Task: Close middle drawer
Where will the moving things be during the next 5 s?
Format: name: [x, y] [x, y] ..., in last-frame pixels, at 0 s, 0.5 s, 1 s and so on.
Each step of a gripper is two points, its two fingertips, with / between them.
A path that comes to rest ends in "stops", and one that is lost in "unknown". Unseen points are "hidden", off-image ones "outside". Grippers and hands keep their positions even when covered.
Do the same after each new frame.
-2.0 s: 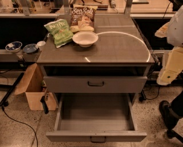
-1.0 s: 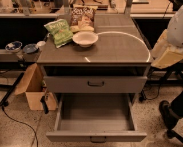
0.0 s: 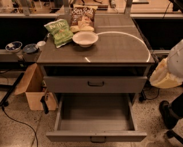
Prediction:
robot gripper: [150, 80]/[151, 83] [146, 90]/[147, 94] [142, 101]/[143, 105] [142, 101]/[143, 104] [140, 106]/[141, 109] [137, 113]/[138, 117] [135, 123]/[136, 127] [131, 131]/[132, 135] [127, 137]/[129, 140] [126, 139]/[128, 143] [126, 139]/[128, 142]

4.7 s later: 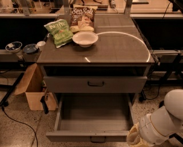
grey drawer with black handle: [96, 117] [96, 117] [96, 117] [96, 117] [96, 117] [96, 117] [96, 117] [96, 117] [96, 117] [96, 115] [96, 113]
robot gripper: [127, 139]/[128, 142] [125, 138]/[127, 142] [122, 138]/[124, 141] [121, 141]/[123, 144] [120, 144]/[122, 146] [118, 141]/[120, 143] [118, 136]/[119, 139] [116, 140]/[118, 143] [115, 144]/[117, 146] [113, 139]/[114, 142] [111, 132]/[113, 135]

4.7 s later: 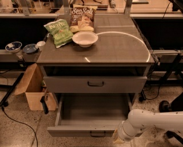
grey drawer with black handle: [96, 114] [96, 112] [96, 111] [96, 110] [96, 110] [96, 110] [95, 109] [95, 106] [96, 104] [96, 101] [96, 100]
robot gripper: [113, 138]/[114, 141] [111, 129]/[112, 131] [111, 124]/[112, 127] [111, 124]/[112, 127] [111, 128]/[113, 131] [110, 129]/[112, 131] [109, 125]/[111, 128] [108, 120]/[110, 123] [109, 115]/[110, 118] [110, 110]/[111, 112] [111, 108]/[112, 110]

